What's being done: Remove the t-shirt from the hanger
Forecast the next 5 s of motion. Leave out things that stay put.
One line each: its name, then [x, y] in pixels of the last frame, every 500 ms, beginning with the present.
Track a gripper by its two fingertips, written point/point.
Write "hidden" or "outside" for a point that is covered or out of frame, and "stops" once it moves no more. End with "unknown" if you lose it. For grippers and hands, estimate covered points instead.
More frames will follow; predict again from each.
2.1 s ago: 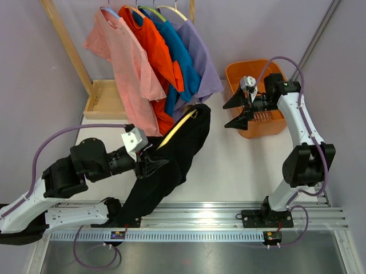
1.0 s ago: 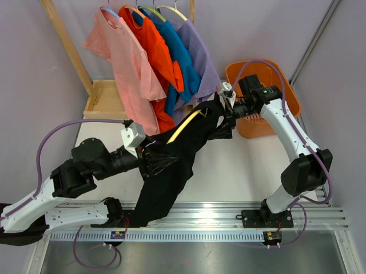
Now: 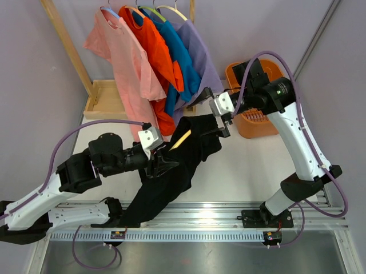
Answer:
black t-shirt: [168, 170] [167, 170] [165, 175] [165, 177] [165, 176] [166, 177] [166, 179] [167, 176] [168, 174] [169, 171] [170, 171]
robot's left gripper: [175, 153]/[179, 162] [173, 155]/[177, 163] [170, 156]/[173, 165] [170, 157]/[174, 165] [172, 154]/[176, 163] [167, 147]/[176, 164] [161, 140]/[174, 163] [171, 139]/[179, 149] [161, 141]/[174, 159] [166, 142]/[171, 150] [168, 144]/[175, 152]
robot's right gripper: [198, 134]/[187, 109] [200, 132]/[192, 110] [196, 144]/[188, 126] [189, 147]/[183, 135] [187, 142]/[186, 141] [190, 144]/[189, 143] [192, 144]/[192, 142] [194, 141]/[193, 139] stops

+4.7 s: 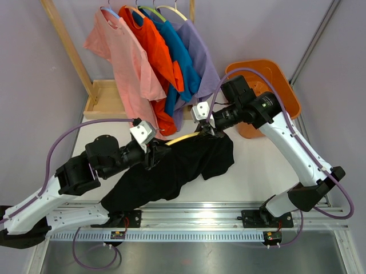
robot's left gripper: [167, 143]/[172, 149] [166, 143]/[175, 154] [170, 147]/[173, 152] [170, 147]/[176, 155] [169, 148]/[175, 156] [159, 143]/[173, 159] [167, 146]/[178, 159] [174, 154]/[178, 160] stops
robot's right gripper: [193, 138]/[193, 137] [195, 139]/[195, 137] [196, 137]/[195, 136] [196, 137]/[196, 136] [196, 139]/[196, 138] [195, 137]/[195, 135] [199, 141]/[198, 140] [199, 141]/[199, 140] [196, 141]/[193, 126] [196, 124]/[197, 110] [191, 121]/[196, 116]

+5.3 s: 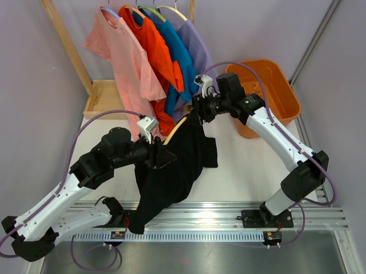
black t-shirt: [170, 170] [170, 169] [170, 166] [169, 163] [170, 162] [170, 163] [170, 163] [171, 164] [172, 162] [173, 160] [173, 163]
yellow hanger: [166, 151] [165, 150] [165, 147] [166, 144] [168, 143] [168, 143] [169, 143] [169, 143] [171, 136] [172, 131] [178, 133]
robot's right gripper: [186, 123]/[192, 119] [186, 120]/[186, 120] [195, 109]/[195, 109] [201, 106]/[201, 106] [202, 106]/[202, 106] [202, 108]/[202, 108] [202, 110]/[202, 110] [201, 112]/[201, 112] [202, 116]/[202, 116] [203, 119]/[203, 119] [207, 129]/[207, 129]

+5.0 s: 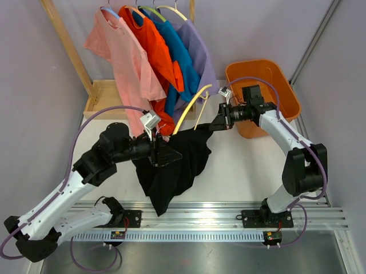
yellow hanger: [179, 134] [181, 130] [184, 136] [185, 141] [185, 144] [183, 143] [187, 143] [193, 142] [200, 140] [198, 134] [198, 134]
robot's left gripper: [178, 150]/[182, 155] [179, 143]/[183, 148] [179, 146]/[182, 152] [181, 152]/[183, 157] [178, 153]/[180, 158] [176, 148]/[178, 155] [173, 146]/[176, 152] [163, 129]/[175, 146] [160, 132]/[177, 140] [174, 139]/[191, 137] [181, 133]/[181, 133]
robot's right gripper: [207, 130]/[208, 130] [223, 134]/[225, 127] [228, 128]/[227, 109] [204, 121]/[199, 105] [203, 125]/[197, 110] [198, 134]/[191, 120] [192, 134]/[191, 133] [201, 137]/[201, 136] [213, 136]/[213, 136] [210, 131]/[210, 130] [210, 131]/[210, 131]

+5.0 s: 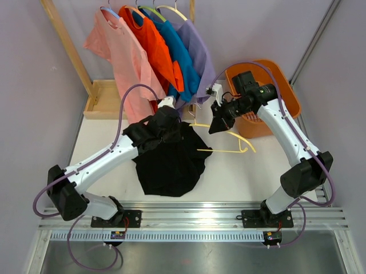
yellow hanger: [198, 134] [205, 131] [212, 128] [210, 127] [193, 136] [188, 138] [185, 138] [177, 137] [170, 136] [134, 107] [95, 74]
robot's left gripper: [181, 133]/[181, 133] [144, 143]/[144, 143] [145, 145]/[154, 145] [144, 133]/[160, 147] [158, 126]/[168, 148] [161, 134]/[168, 156] [164, 142]/[166, 147] [164, 145]/[165, 147] [152, 149]/[153, 151] [100, 113]/[103, 114] [94, 84]/[97, 84]
robot's right gripper: [210, 131]/[210, 131] [221, 131]/[221, 130] [225, 123]/[226, 122] [223, 123]/[223, 122] [207, 129]/[207, 128] [205, 129]/[205, 128] [204, 129]/[203, 128] [203, 133]/[200, 126] [218, 118]/[218, 101] [239, 96]/[247, 84] [237, 103]/[244, 93]

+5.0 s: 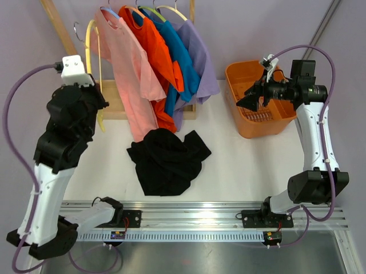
yellow hanger: [94, 74] [87, 65] [90, 46] [90, 40] [90, 37] [91, 35] [92, 33] [96, 41] [98, 69] [106, 98] [146, 100]
robot's left gripper: [94, 84]/[97, 84] [90, 64]/[92, 64] [91, 44]/[93, 43] [91, 41]/[93, 41] [92, 39]/[94, 38] [94, 38]/[96, 37] [96, 38]/[98, 38] [100, 39]/[102, 38] [100, 66]/[102, 65] [102, 114]/[105, 113] [132, 118]/[133, 119]
robot's right gripper: [237, 103]/[244, 93] [236, 104]/[243, 94] [237, 98]/[244, 89] [237, 100]/[244, 92] [237, 101]/[243, 93] [236, 102]/[242, 95] [235, 103]/[240, 96] [225, 115]/[226, 104] [226, 118]/[227, 105] [214, 118]/[211, 99] [214, 113]/[210, 86]

